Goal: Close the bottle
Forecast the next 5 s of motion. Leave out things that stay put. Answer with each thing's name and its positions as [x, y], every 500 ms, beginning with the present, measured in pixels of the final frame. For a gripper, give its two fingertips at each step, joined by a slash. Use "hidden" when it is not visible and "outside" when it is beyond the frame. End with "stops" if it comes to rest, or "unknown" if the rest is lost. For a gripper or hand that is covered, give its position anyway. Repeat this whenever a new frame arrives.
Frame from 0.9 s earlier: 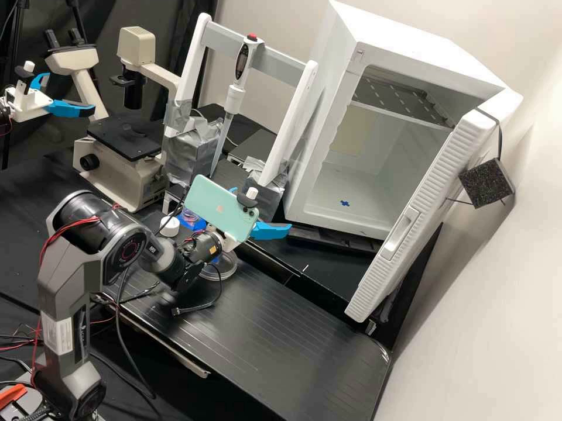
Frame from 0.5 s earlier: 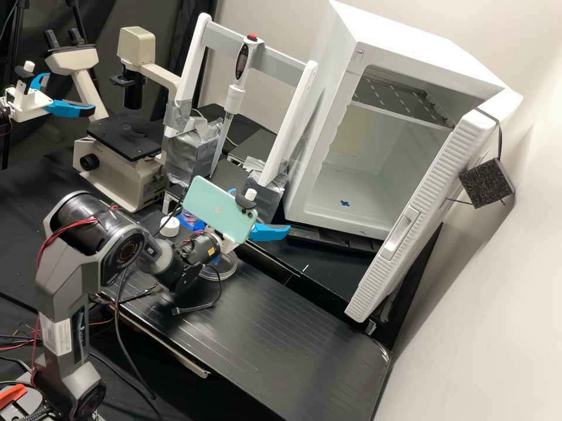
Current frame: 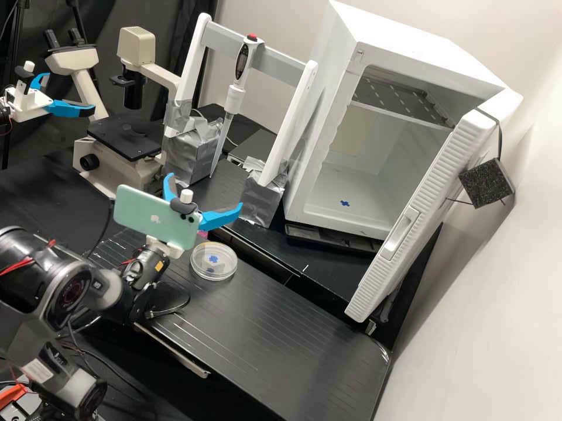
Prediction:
white bottle cap: hidden [169, 226] [169, 226] hidden [169, 226] [169, 226] [169, 226] [171, 225] [176, 225] [181, 214] [180, 192]
robot's right gripper: [240, 209]/[170, 178] [205, 215]/[129, 196] [206, 224]/[132, 205] [190, 219]/[173, 213] [191, 218]/[174, 212] [188, 212]/[170, 206] [184, 218]/[167, 213] [187, 217]/[170, 211] [190, 218]/[172, 212] [197, 214]/[180, 208] [195, 182]/[177, 176]

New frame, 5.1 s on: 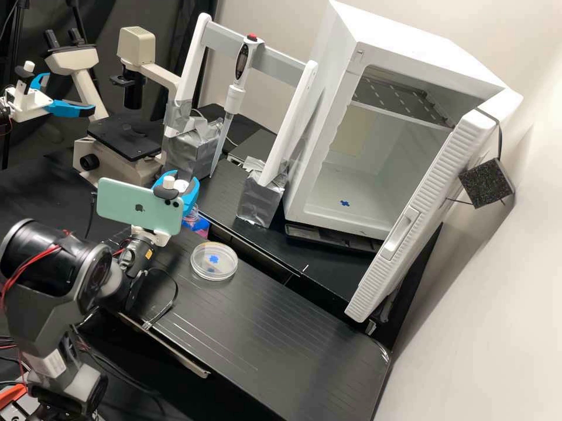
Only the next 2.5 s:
white bottle cap: [180, 187] [193, 201] [192, 203] [192, 205] stops
robot's right gripper: [196, 181]/[178, 176] [208, 194]/[192, 188] [206, 196]/[190, 190] [229, 211]/[162, 187] [226, 213]/[158, 187] [251, 221]/[186, 180]

